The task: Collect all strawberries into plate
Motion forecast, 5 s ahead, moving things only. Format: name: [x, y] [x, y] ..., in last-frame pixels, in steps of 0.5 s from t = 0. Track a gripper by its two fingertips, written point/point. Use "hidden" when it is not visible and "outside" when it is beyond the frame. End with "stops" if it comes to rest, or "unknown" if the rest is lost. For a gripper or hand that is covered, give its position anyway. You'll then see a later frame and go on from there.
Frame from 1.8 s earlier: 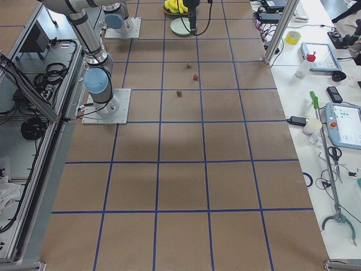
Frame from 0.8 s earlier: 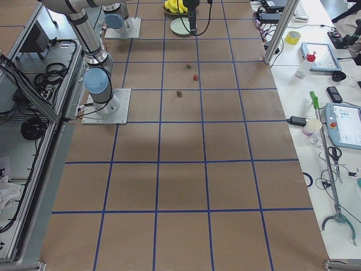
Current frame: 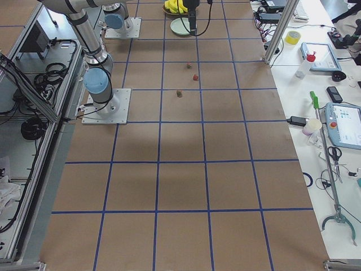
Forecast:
robot's right gripper: [192, 24]/[193, 35] [192, 25]/[193, 35] [192, 32]/[193, 42] [196, 38]/[196, 49] [201, 46]/[201, 55] [196, 56]/[196, 64] [192, 62]/[192, 69] [189, 62]/[189, 69] [189, 63]/[189, 67] [192, 52]/[192, 56] [188, 41]/[187, 45]

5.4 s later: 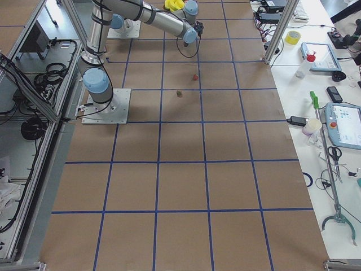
red strawberry: [196, 77] [196, 77] [196, 77] [196, 77] [196, 77] [196, 77] [196, 74] [191, 60] [187, 48] [186, 48] hidden
robot's right gripper: [186, 42]/[185, 47] [188, 39]/[188, 49] [198, 45]/[200, 54] [201, 64]/[202, 73] [194, 73]/[196, 81] [192, 77]/[193, 81] [194, 76]/[194, 78] [193, 61]/[193, 62] [184, 48]/[184, 49] [181, 44]/[181, 47] [189, 47]/[189, 56]

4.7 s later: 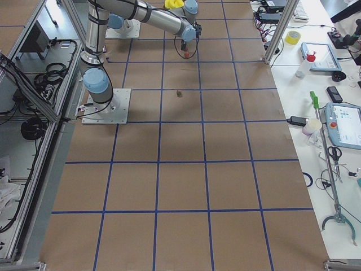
dark red strawberry: [179, 94] [179, 94] [179, 94] [179, 94] [179, 94] [182, 91] [187, 86] hidden hidden hidden hidden
robot's right gripper: [183, 43]/[182, 50] [194, 55]/[194, 64] [187, 80]/[188, 90] [180, 90]/[181, 100] [179, 90]/[179, 99] [179, 93]/[179, 97] [185, 85]/[185, 90] [193, 57]/[193, 62] [192, 39]/[192, 44] [187, 37]/[186, 42] [186, 37]/[185, 44]

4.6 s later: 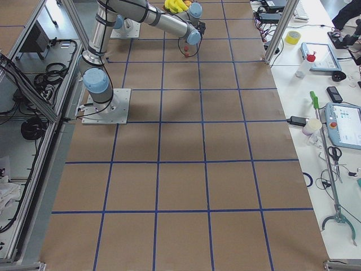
robot's left gripper: outside outside outside outside [185, 4]/[187, 11] [190, 18]/[189, 23] [190, 33]/[186, 38] [189, 40]/[184, 45] [189, 45]/[184, 50] [187, 48]/[184, 51] [189, 46]/[188, 48]
robot's right gripper: [187, 38]/[186, 43] [187, 36]/[186, 45] [188, 36]/[188, 47] [193, 42]/[194, 52] [190, 40]/[190, 50] [189, 34]/[188, 44] [195, 25]/[194, 35] stops

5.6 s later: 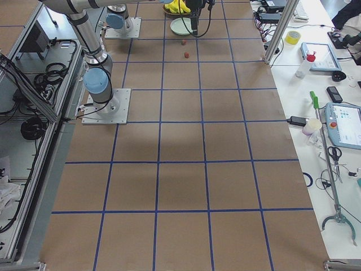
robot's left gripper: [195, 25]/[194, 27] [189, 19]/[188, 21] [183, 22]/[183, 24] [184, 19]/[184, 24] [189, 21]/[192, 27] [185, 32]/[191, 38] [180, 37]/[186, 43] [180, 38]/[186, 45] [180, 40]/[185, 46] [181, 43]/[184, 46] [184, 41]/[186, 43]

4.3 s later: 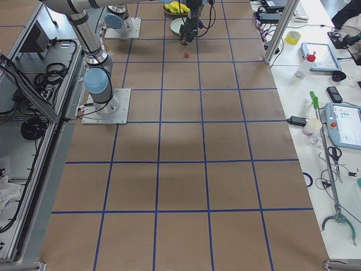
dark red strawberry: [183, 42] hidden hidden hidden hidden [178, 25] stops
robot's left gripper: [180, 42]/[184, 46] [182, 42]/[184, 45] [189, 33]/[192, 36] [187, 20]/[189, 23] [181, 21]/[182, 23] [180, 20]/[183, 25] [186, 18]/[192, 23] [193, 27]/[197, 32] [192, 38]/[192, 44] [193, 46]/[189, 51] [190, 50]/[186, 54]

